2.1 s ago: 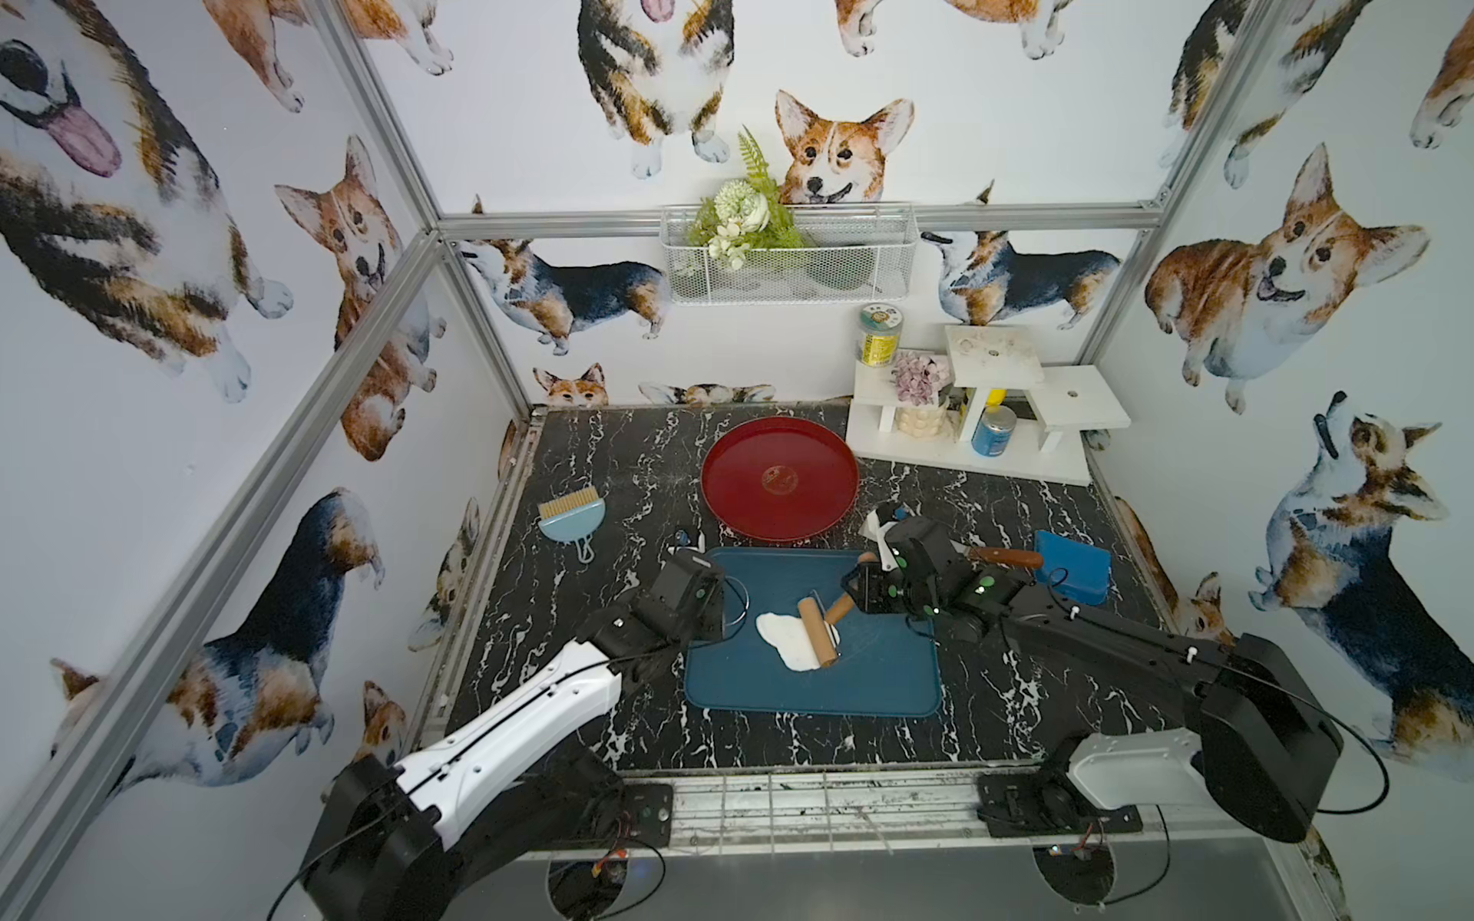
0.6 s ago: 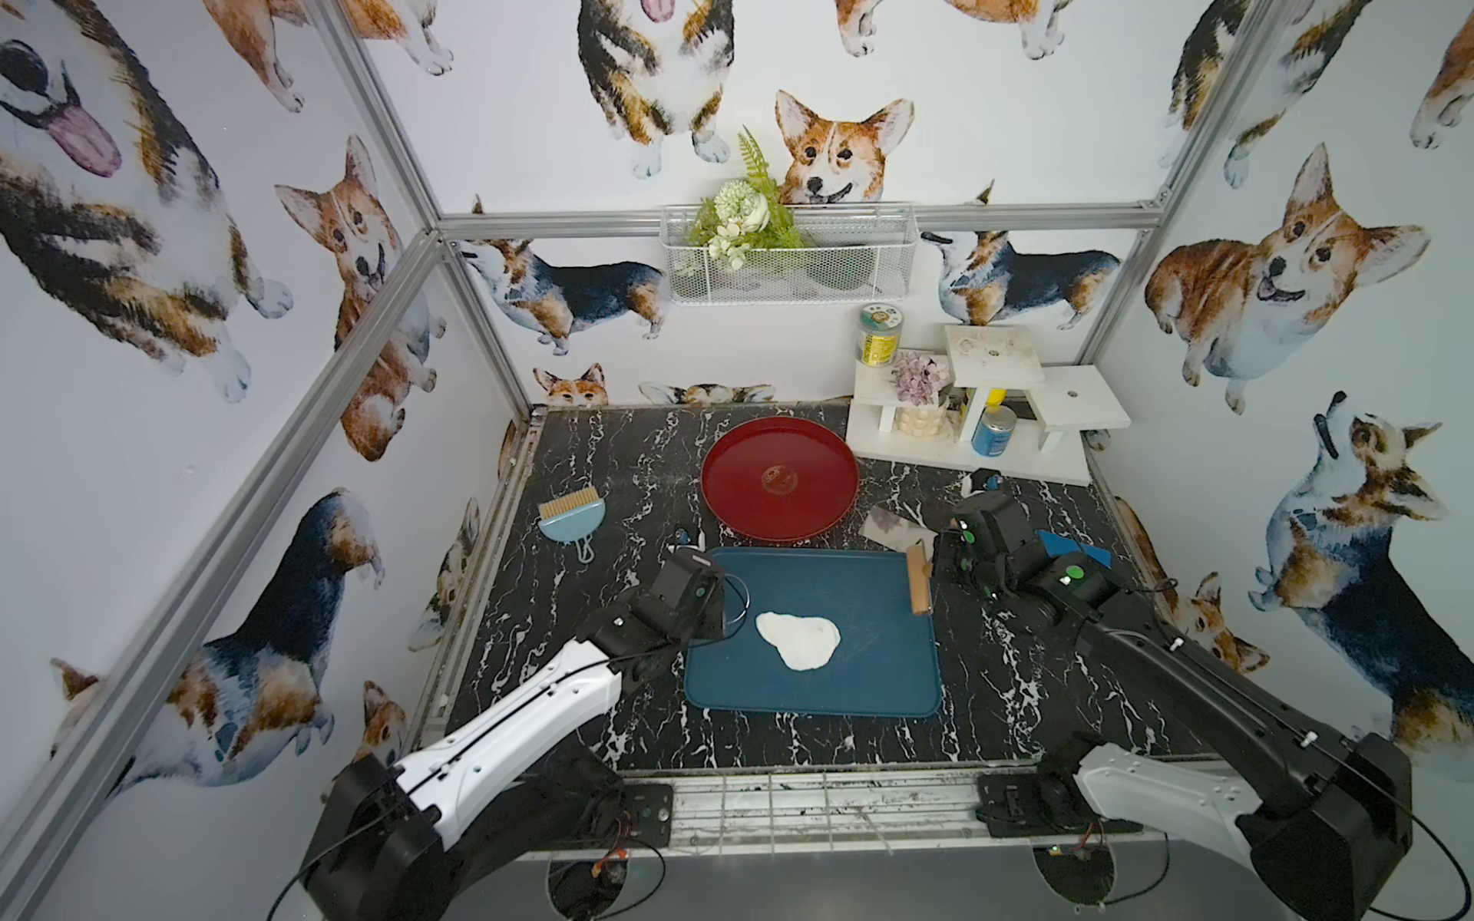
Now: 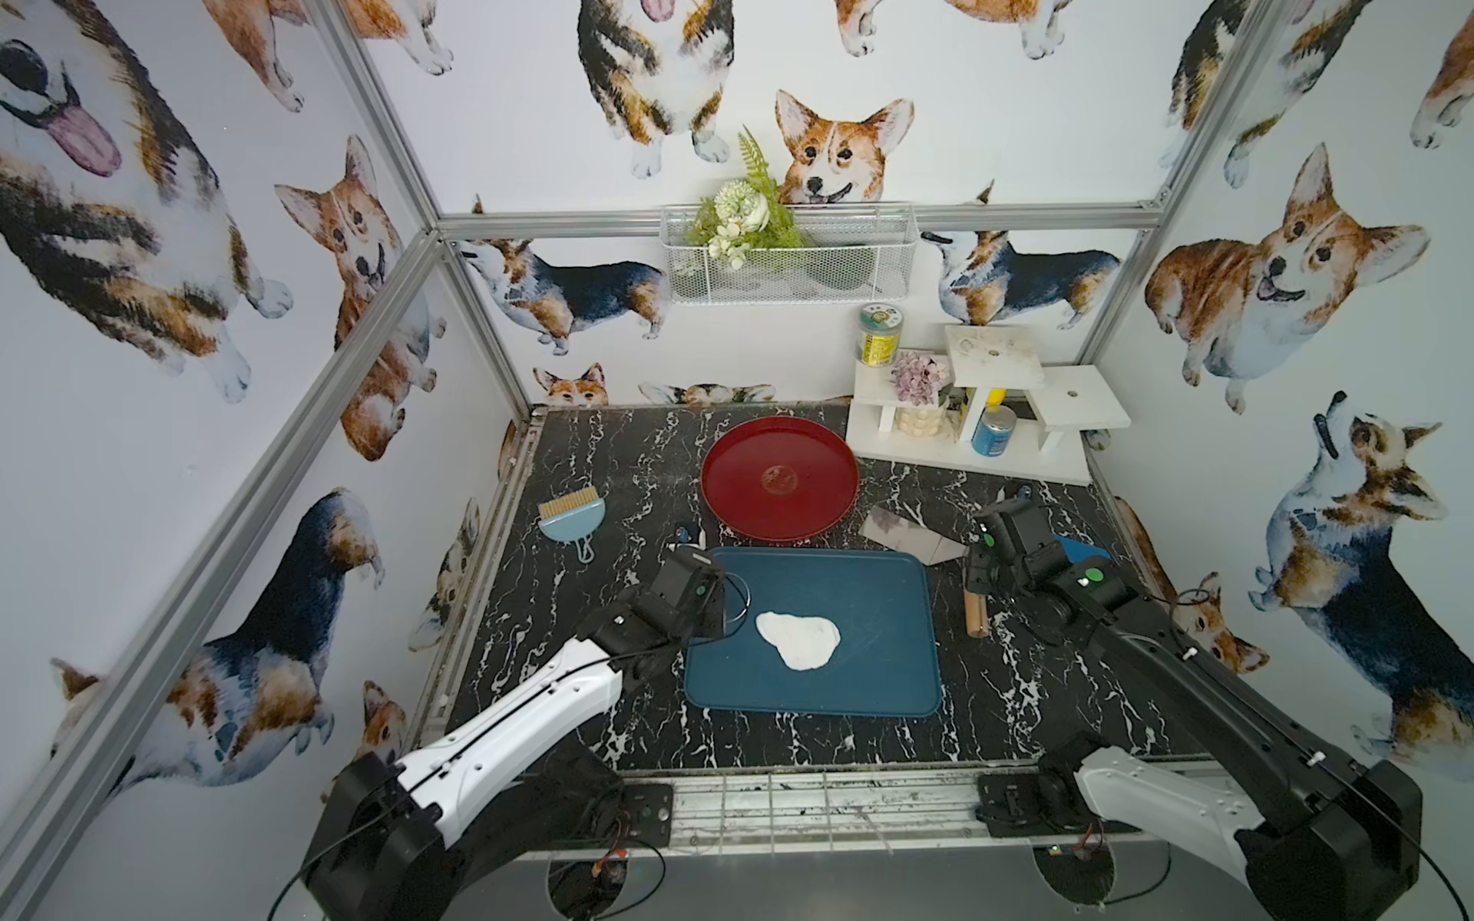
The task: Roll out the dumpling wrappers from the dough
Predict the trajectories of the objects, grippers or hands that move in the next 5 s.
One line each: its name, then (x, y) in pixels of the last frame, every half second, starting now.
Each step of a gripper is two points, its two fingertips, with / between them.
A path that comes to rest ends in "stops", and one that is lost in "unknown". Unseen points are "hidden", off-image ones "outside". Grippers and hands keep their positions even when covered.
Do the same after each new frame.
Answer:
wooden dough roller: (1009, 594) (977, 527) (953, 508) (929, 489) (914, 483) (907, 486) stops
metal ring cutter: (719, 608) (719, 608) (719, 608) (719, 608) (723, 606) (729, 602) (742, 599) (776, 599) (791, 600) (801, 606) (804, 619)
robot's left gripper: (706, 594)/(708, 594) (705, 594)/(708, 594) (706, 594)/(708, 594) (706, 595)/(709, 595) (707, 596)/(710, 596) (710, 594)/(712, 594) (729, 583)/(732, 583) (767, 594)/(769, 595) (778, 598)/(780, 598) (781, 605)/(784, 606) (783, 614)/(785, 615)
robot's right gripper: (980, 556)/(999, 559) (970, 490)/(985, 497) (949, 462)/(962, 471) (921, 455)/(932, 463) (930, 451)/(951, 469) (937, 448)/(965, 468) (872, 481)/(904, 486) (824, 559)/(846, 554) (819, 591)/(833, 589) (818, 602)/(826, 601) (822, 612)/(824, 611)

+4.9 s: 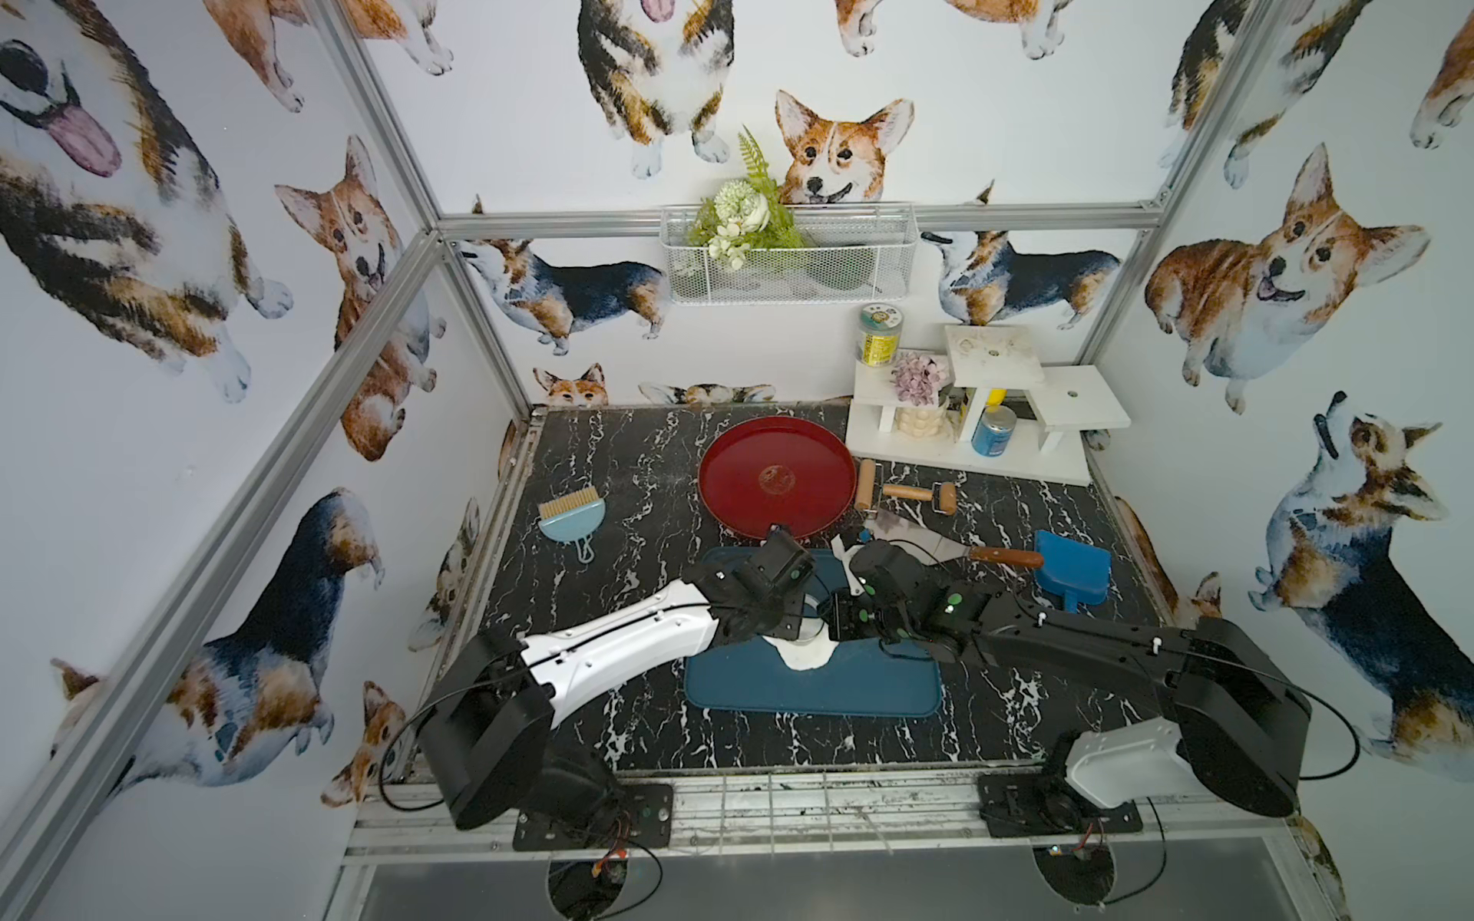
robot's left gripper: (782, 612)/(785, 612) (788, 619)/(790, 620) (789, 626)/(791, 627) (788, 627)/(790, 627) (788, 629)/(790, 630) (787, 631)/(790, 631) (788, 634)/(790, 634) (785, 640)/(787, 640) (792, 641)/(794, 641) (786, 635)/(789, 636) (799, 637)/(801, 637)
robot's right gripper: (821, 609)/(824, 609) (827, 617)/(829, 617) (828, 624)/(829, 624) (828, 625)/(829, 625) (828, 627)/(829, 627) (828, 629)/(829, 629) (828, 631)/(829, 631) (827, 635)/(829, 635) (836, 634)/(837, 634) (829, 632)/(830, 632) (842, 631)/(844, 630)

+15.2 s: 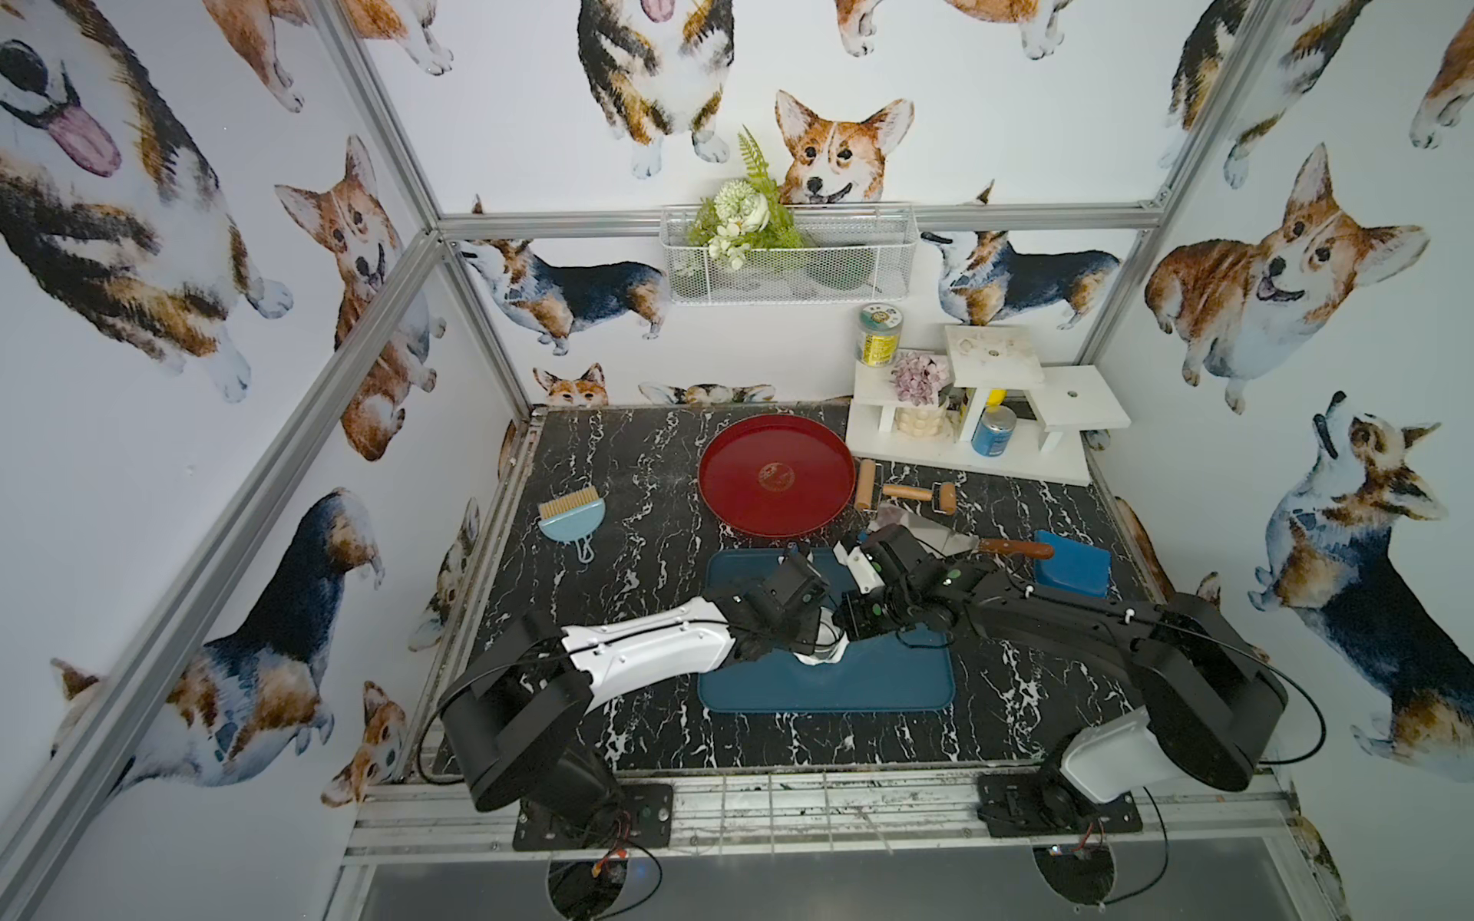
metal ring cutter: (815, 635) (813, 633) (812, 632) (811, 631) (813, 627) (815, 623) (806, 624) (795, 626) (785, 629) (731, 609) (677, 589)
robot's left gripper: (797, 624)/(800, 625) (797, 629)/(799, 629) (798, 626)/(801, 627) (797, 624)/(800, 625) (803, 614)/(806, 615) (805, 610)/(807, 611) (798, 621)/(801, 621) (797, 614)/(799, 615) (766, 624)/(769, 625) (712, 591)/(715, 591) (662, 588)/(665, 587)
robot's right gripper: (841, 618)/(843, 618) (841, 623)/(843, 623) (842, 620)/(844, 620) (842, 618)/(844, 618) (847, 609)/(849, 609) (849, 604)/(851, 604) (844, 615)/(845, 614) (843, 609)/(845, 608) (851, 587)/(869, 586) (862, 579)/(886, 578) (862, 592)/(887, 590)

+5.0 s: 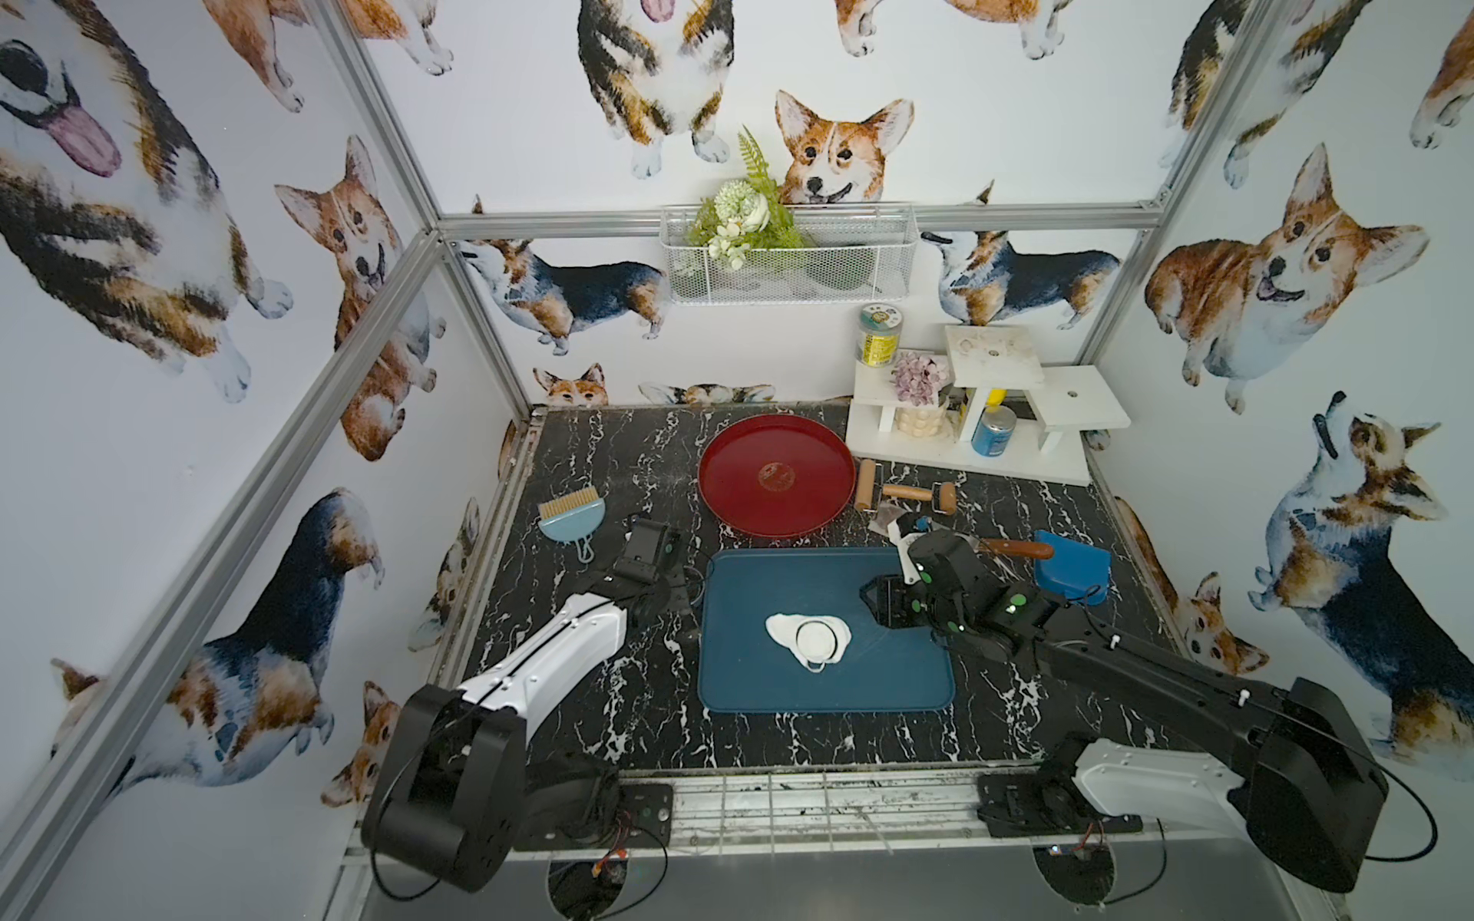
robot's left gripper: (662, 588)/(665, 587) (656, 589)/(672, 585) (675, 575)/(709, 567) (723, 617)/(772, 608) (753, 628)/(791, 623) (760, 632)/(786, 628) (766, 628)/(784, 626) (768, 630)/(778, 628) (769, 630)/(777, 629) (771, 627)/(779, 626) (782, 623)/(789, 622)

